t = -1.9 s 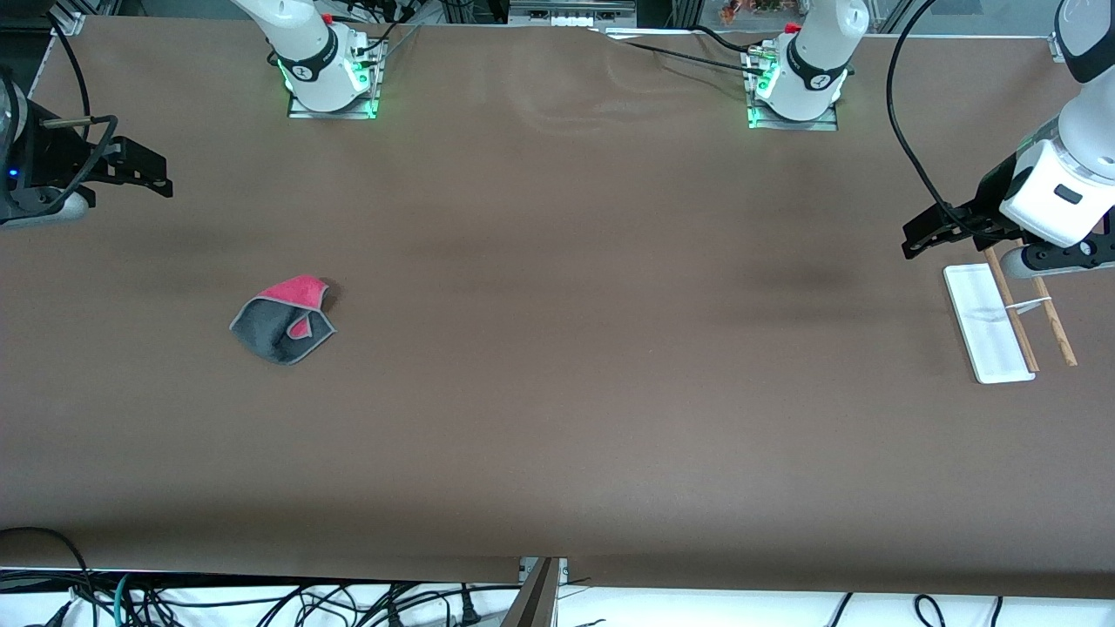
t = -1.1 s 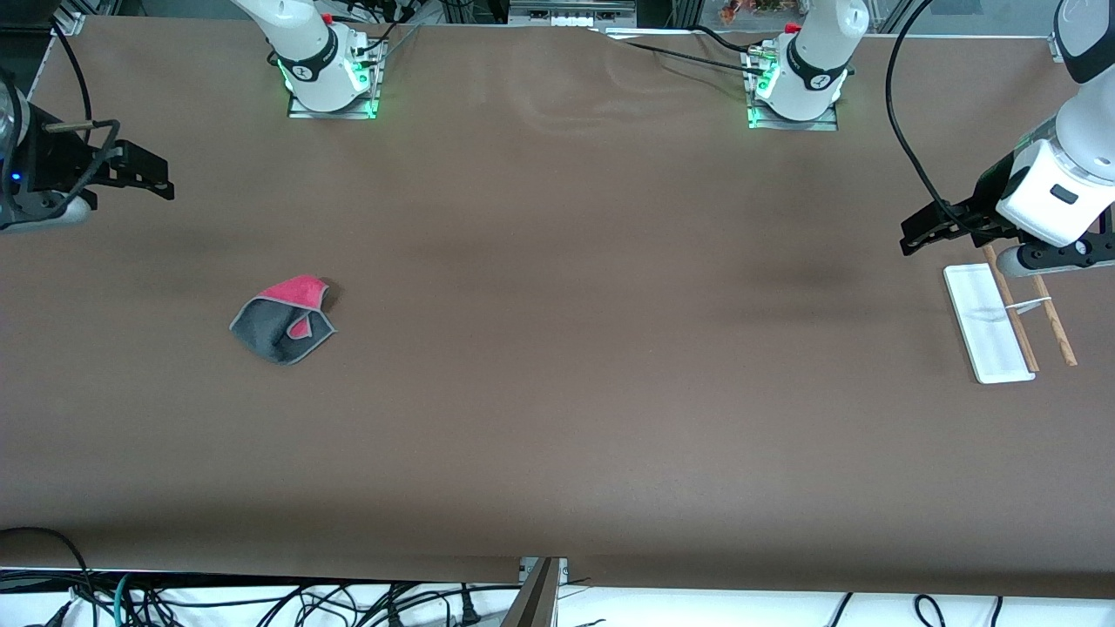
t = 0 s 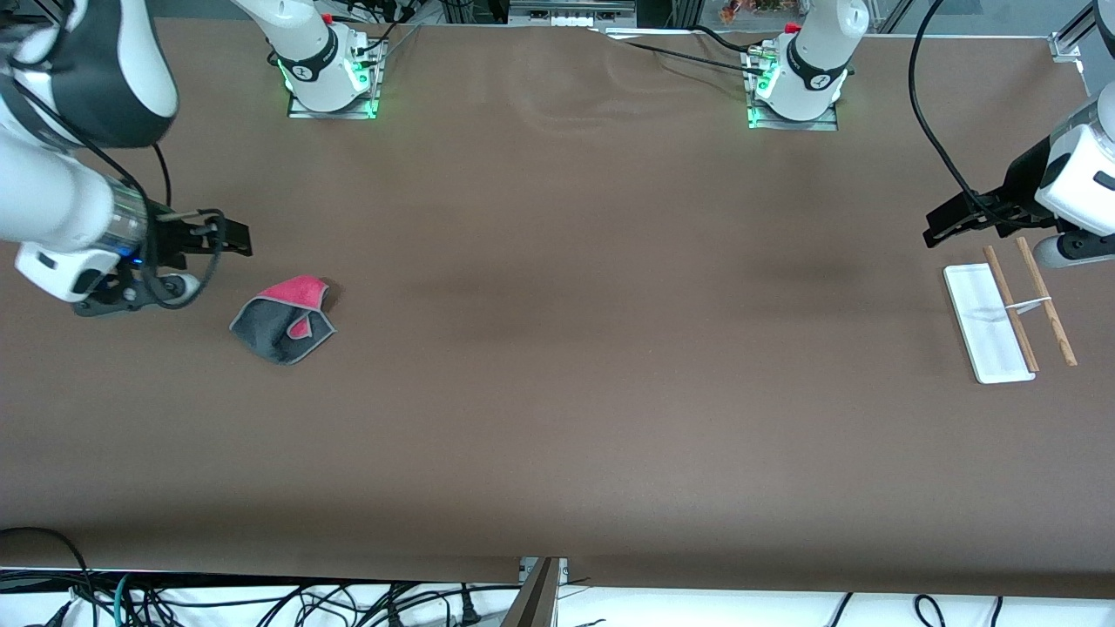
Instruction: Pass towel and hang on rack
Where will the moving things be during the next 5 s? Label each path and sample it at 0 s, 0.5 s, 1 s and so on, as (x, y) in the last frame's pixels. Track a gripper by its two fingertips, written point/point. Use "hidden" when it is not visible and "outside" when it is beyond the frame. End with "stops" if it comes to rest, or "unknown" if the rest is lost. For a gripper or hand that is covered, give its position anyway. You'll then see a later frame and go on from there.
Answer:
robot's right gripper: (187, 262)/(246, 250) (232, 284)/(283, 270) (245, 306)/(286, 277) (243, 318)/(276, 283) (245, 316)/(276, 282) (251, 308)/(278, 272) (253, 300)/(277, 265) (251, 303)/(275, 269) (257, 301)/(280, 268) (267, 292)/(277, 277) (278, 279)/(279, 278)

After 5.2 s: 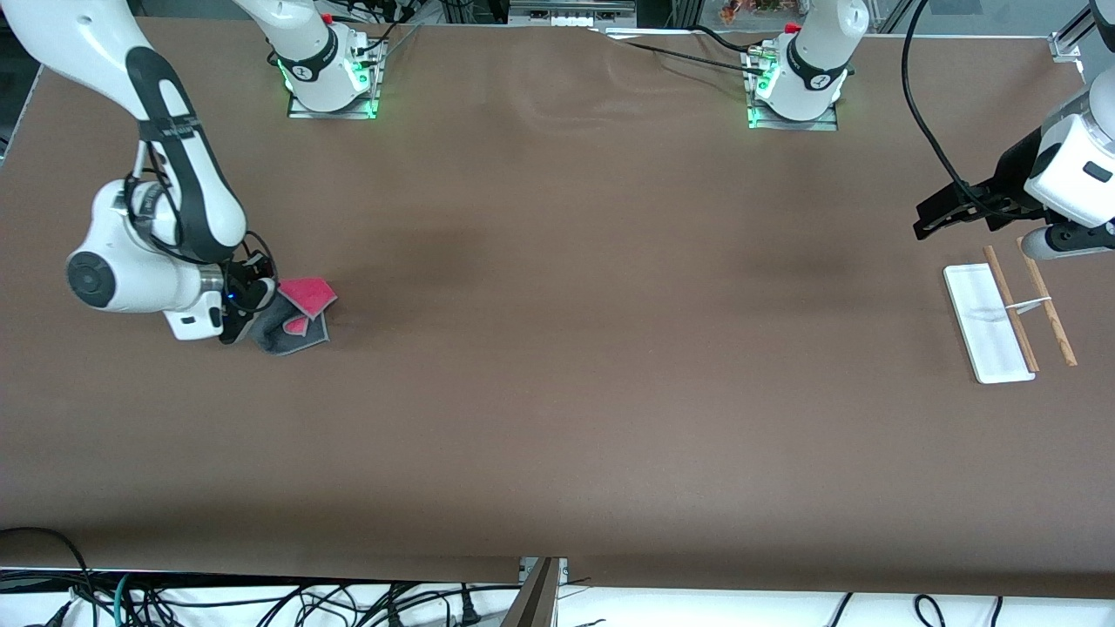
pink and gray towel: (293, 313) (307, 322) (424, 317) (520, 282) (584, 263) (618, 251) (638, 245) (640, 247) stops
robot's left gripper: (919, 232)/(985, 223) (920, 232)/(986, 223) (920, 232)/(986, 223) (924, 231)/(990, 223) (887, 258)/(950, 251) (878, 282)/(940, 294) (822, 289)/(864, 320) (789, 272)/(814, 316) (730, 251)/(740, 302) (705, 243)/(710, 294) (685, 246)/(691, 296)
robot's right gripper: (272, 284)/(272, 283) (291, 299)/(292, 298) (407, 278)/(408, 277) (509, 248)/(509, 247) (577, 225)/(577, 225) (621, 216)/(621, 215) (634, 212)/(634, 211) (641, 214)/(641, 213) (651, 211)/(651, 210) stops

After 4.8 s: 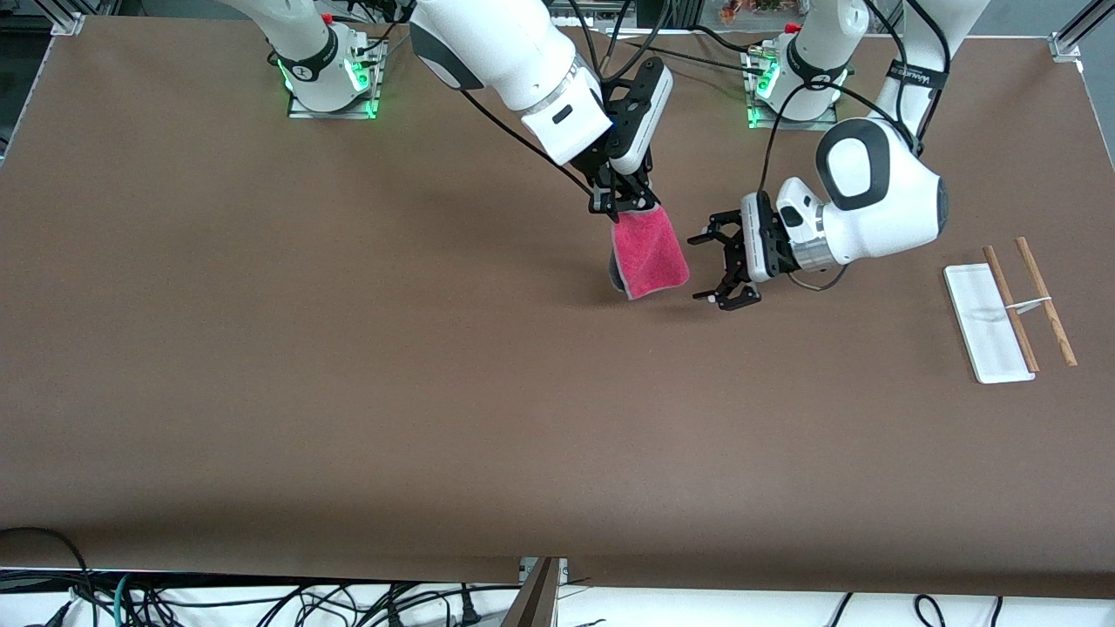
pink and gray towel: (646, 253) (647, 252) (648, 251) (650, 252) (662, 258) (715, 289) (801, 323) (882, 321) (962, 319) (999, 313) (1025, 307)
robot's left gripper: (692, 246)/(697, 296) (677, 247)/(683, 297) (671, 259)/(674, 287) (672, 275)/(673, 276) (684, 280)/(685, 281) (739, 296)/(739, 298) (811, 302)/(812, 304) (910, 297)/(911, 298) (998, 302)/(999, 303) (1042, 292)/(1042, 294) (1073, 289)/(1073, 291)
robot's right gripper: (652, 211)/(652, 210) (654, 210)/(654, 209) (654, 210)/(654, 209) (654, 210)/(654, 209) (654, 210)/(654, 209) (646, 222)/(659, 197) (599, 265)/(636, 208) (514, 328)/(562, 273) (409, 361)/(463, 314) (212, 320)/(275, 290) (53, 253)/(128, 239)

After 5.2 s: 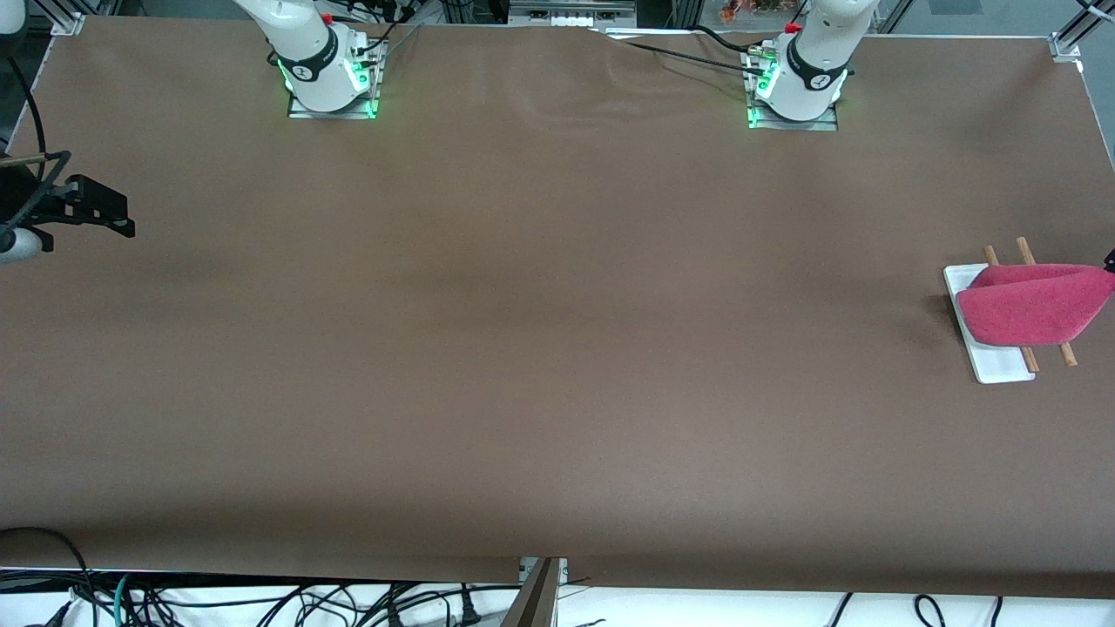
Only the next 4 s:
robot's left gripper: (1079, 289)/(1080, 290) (1103, 279)/(1104, 280) (1085, 278)/(1086, 280) (1083, 283)/(1087, 290) (1091, 283)/(1108, 312) outside outside outside (1041, 266)/(1102, 310)
robot's right gripper: (55, 244)/(129, 231) (91, 234)/(164, 226) stops

